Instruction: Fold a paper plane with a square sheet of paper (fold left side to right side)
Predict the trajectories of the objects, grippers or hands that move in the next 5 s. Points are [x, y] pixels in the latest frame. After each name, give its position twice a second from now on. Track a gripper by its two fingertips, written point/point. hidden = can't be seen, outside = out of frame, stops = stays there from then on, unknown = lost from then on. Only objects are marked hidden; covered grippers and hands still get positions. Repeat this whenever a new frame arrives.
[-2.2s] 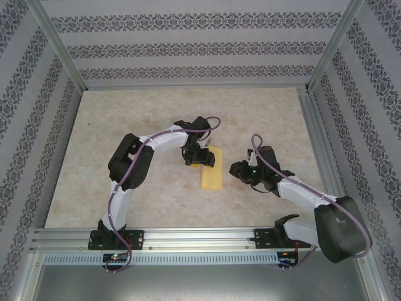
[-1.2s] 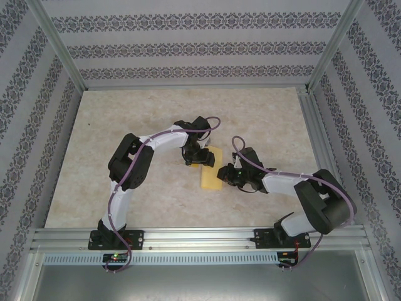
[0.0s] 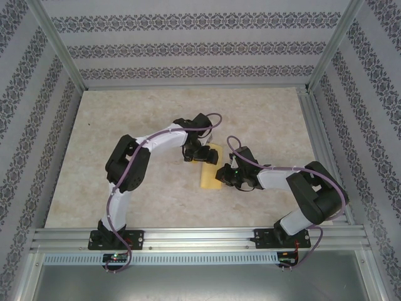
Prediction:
robot's left gripper: [196, 163]/[212, 164] [207, 150]/[217, 150] [207, 162]/[215, 162] [204, 166]/[212, 165] [203, 167]/[210, 167] [202, 167]/[209, 168] [202, 167]/[209, 168] [203, 167]/[210, 168] [203, 167]/[210, 168] [203, 168]/[211, 169] [196, 173]/[205, 174]
robot's right gripper: [216, 179]/[217, 180] [215, 179]/[217, 180] [215, 179]/[217, 180] [215, 179]/[217, 180] [215, 179]/[217, 180] [215, 177]/[216, 178] [222, 157]/[223, 157] [212, 153]/[212, 153] [211, 158]/[211, 158] stops

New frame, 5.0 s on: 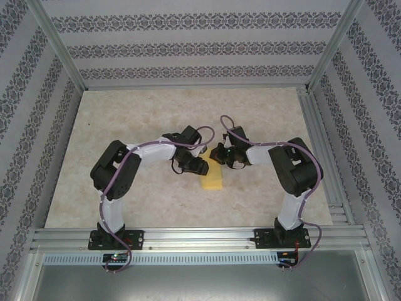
robot's left gripper: [196, 173]/[205, 174] [203, 165]/[208, 166] [202, 174]/[206, 174] [202, 177]/[206, 178] [201, 182]/[206, 182] [203, 188]/[207, 189] [201, 192]/[206, 193] [209, 180]/[213, 181] [204, 192]/[208, 192] [204, 186]/[208, 187] [209, 177]/[213, 177]

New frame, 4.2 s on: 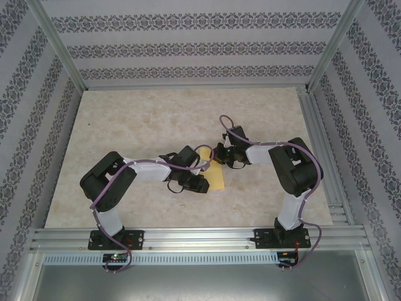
robot's left gripper: [203, 192]/[207, 192] [208, 172]/[212, 172] [209, 178]/[212, 178] [207, 180]/[211, 181] [207, 181]/[211, 181] [208, 181]/[212, 181] [209, 181]/[212, 182] [212, 172]/[218, 173] [212, 170]/[217, 170] [206, 169]/[210, 169] [208, 167]/[212, 167]
robot's right gripper: [210, 158]/[211, 158] [210, 158]/[211, 158] [210, 158]/[210, 158] [210, 158]/[210, 158] [219, 151]/[221, 153] [223, 174]/[223, 174] [217, 184]/[217, 184] stops

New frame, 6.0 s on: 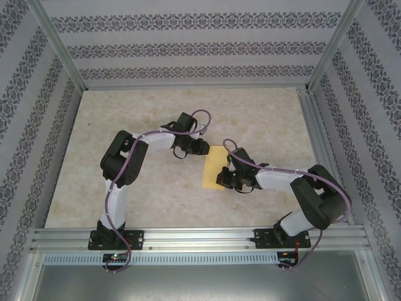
robot's left gripper: [203, 152]/[208, 152] [202, 155]/[205, 155] [210, 158]/[213, 159] [210, 153]/[213, 154] [209, 148]/[213, 148] [206, 143]/[211, 143] [183, 132]/[191, 133] [186, 164]/[196, 170] [216, 181]/[224, 191] stops
robot's right gripper: [218, 184]/[218, 184] [218, 184]/[218, 184] [218, 184]/[218, 184] [218, 184]/[218, 184] [218, 183]/[218, 183] [217, 183]/[217, 183] [217, 178]/[220, 179] [244, 166]/[251, 169] [252, 174]/[257, 179] stops

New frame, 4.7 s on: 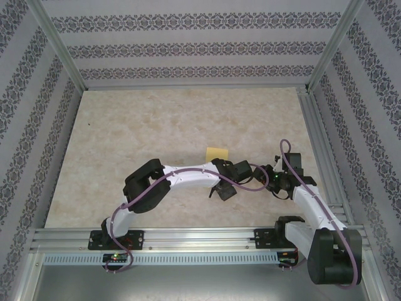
robot's left gripper: [219, 183]/[226, 193] [219, 183]/[223, 190] [220, 183]/[222, 187] [215, 177]/[217, 179] [209, 174]/[211, 176] [210, 173]/[212, 174] [206, 170]/[213, 174] [204, 165]/[212, 169] [207, 167]/[213, 170] [208, 169]/[210, 170] [208, 170]/[208, 170]
robot's right gripper: [253, 175]/[258, 180] [253, 175]/[258, 181] [252, 176]/[257, 181] [241, 179]/[245, 184] [220, 178]/[224, 181] [216, 175]/[220, 178] stops

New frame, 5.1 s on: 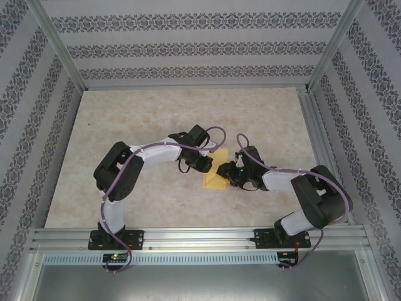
robot's right gripper: [216, 174]/[221, 178] [216, 174]/[221, 178] [216, 174]/[221, 179] [216, 175]/[221, 179] [216, 175]/[221, 179] [216, 174]/[221, 179] [217, 168]/[217, 168] [213, 169]/[213, 169] [213, 169]/[213, 169] [213, 170]/[213, 170] [215, 172]/[215, 172]

